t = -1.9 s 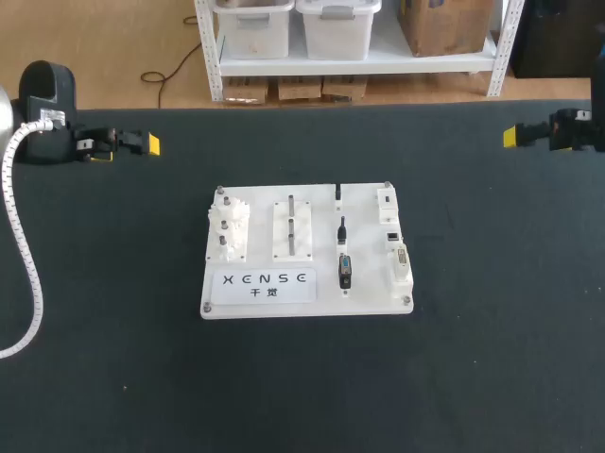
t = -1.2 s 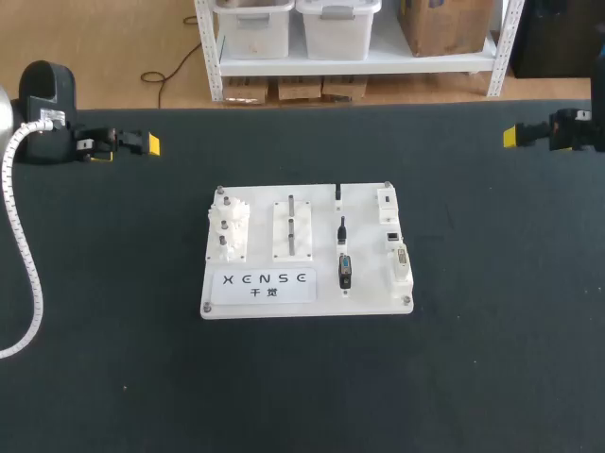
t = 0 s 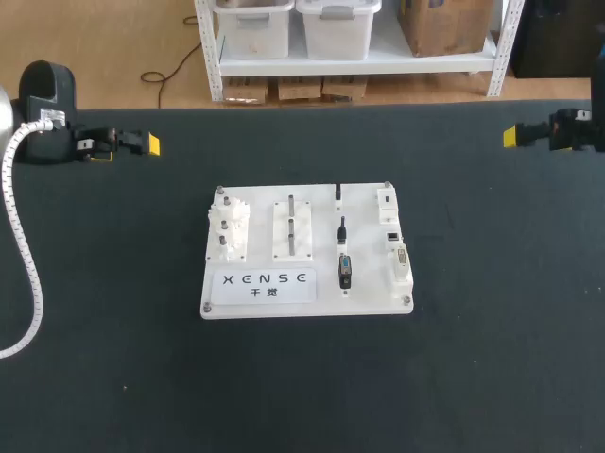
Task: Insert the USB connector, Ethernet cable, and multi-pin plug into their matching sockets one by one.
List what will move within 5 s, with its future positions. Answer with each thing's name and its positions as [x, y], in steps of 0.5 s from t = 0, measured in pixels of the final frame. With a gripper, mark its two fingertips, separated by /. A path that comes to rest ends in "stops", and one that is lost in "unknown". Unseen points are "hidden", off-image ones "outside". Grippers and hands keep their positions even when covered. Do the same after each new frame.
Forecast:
robot's right gripper: [508, 141]/[551, 144] [467, 130]/[512, 126] [381, 145]/[430, 137] [338, 178]/[390, 168] [326, 185]/[377, 175] [335, 188]/[387, 179] [321, 196]/[374, 194] [318, 193]/[367, 191] [327, 196]/[349, 195] [329, 192]/[344, 192] [333, 195]/[342, 195]

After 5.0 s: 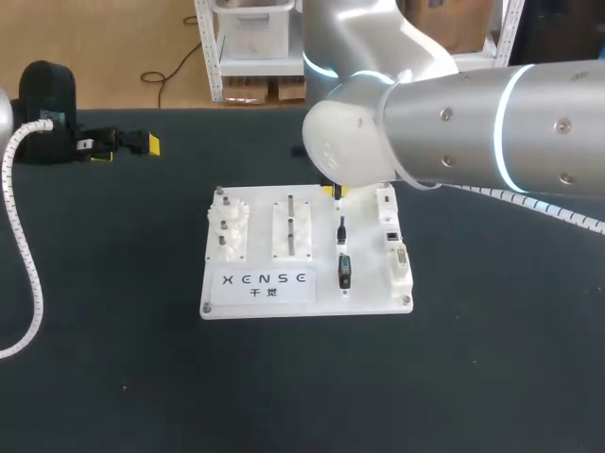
small black USB connector: [337, 192] [337, 191] [336, 180] [360, 180] [381, 183] [386, 187] stops
robot's right gripper: [333, 195]/[342, 195] [336, 193]/[341, 193] [332, 184]/[337, 183] [358, 174]/[363, 174] [379, 183]/[384, 183] [385, 189]/[390, 189] [388, 192]/[393, 192] [387, 194]/[392, 193] [387, 190]/[392, 190] [386, 196]/[391, 196] [379, 194]/[390, 194]

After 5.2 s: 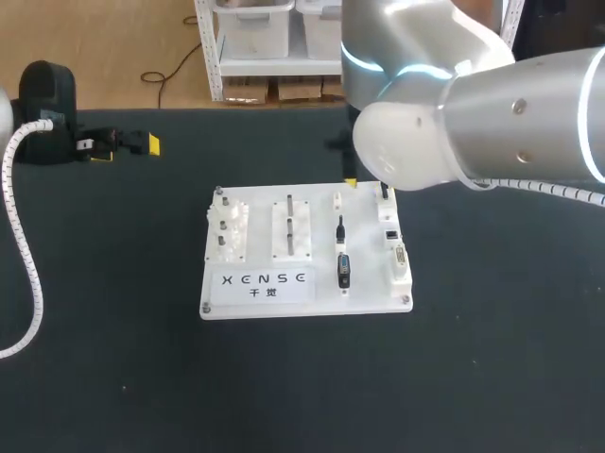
black Ethernet plug: [340, 230] [342, 231] [342, 231] [342, 231] [342, 231] [342, 231] [342, 231] [343, 230] [349, 225] [354, 219] [372, 219]
robot's right gripper: [362, 187]/[387, 186] [325, 199]/[380, 193] [321, 221]/[376, 216] [316, 233]/[371, 226] [320, 235]/[374, 228] [321, 241]/[374, 232] [320, 238]/[375, 229] [334, 238]/[361, 234] [344, 238]/[352, 237] [346, 229]/[355, 228] [369, 224]/[378, 224]

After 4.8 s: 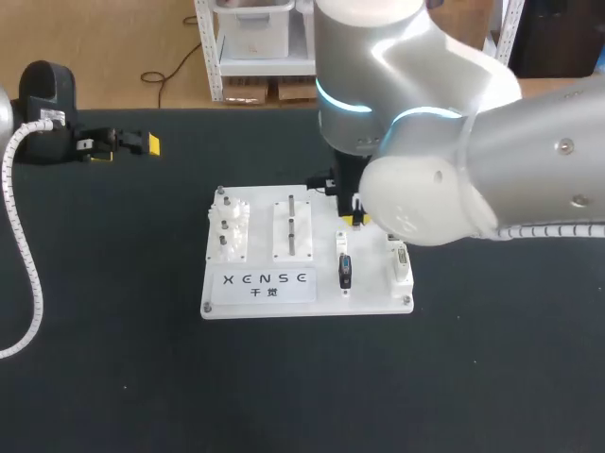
black Ethernet plug: [357, 216] [395, 223] [403, 225] [398, 223] [396, 222] [396, 226] [398, 228] [394, 227] [394, 227] [394, 227] hidden
robot's right gripper: [354, 222]/[363, 221] [391, 230]/[400, 229] [400, 231]/[409, 231] [395, 230]/[404, 229] [392, 228]/[401, 228] [393, 233]/[402, 233] [396, 235]/[405, 235] [391, 231]/[408, 231] [353, 222]/[410, 221] [326, 241]/[387, 238] [320, 270]/[380, 266]

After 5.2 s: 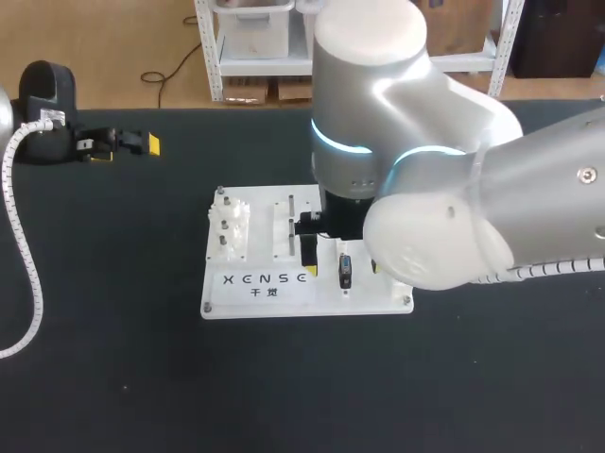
black and blue multi-pin plug: [345, 271] [345, 271] [345, 270] [344, 269] [349, 264] [362, 250] [375, 240] [389, 243] [402, 246] stops
robot's right gripper: [318, 272]/[377, 268] [340, 275]/[361, 274] [345, 276]/[356, 275] [342, 274]/[353, 272] [342, 270]/[352, 268] [345, 260]/[356, 258] [373, 243]/[385, 241] [397, 248]/[408, 247] [402, 250]/[413, 250] stops

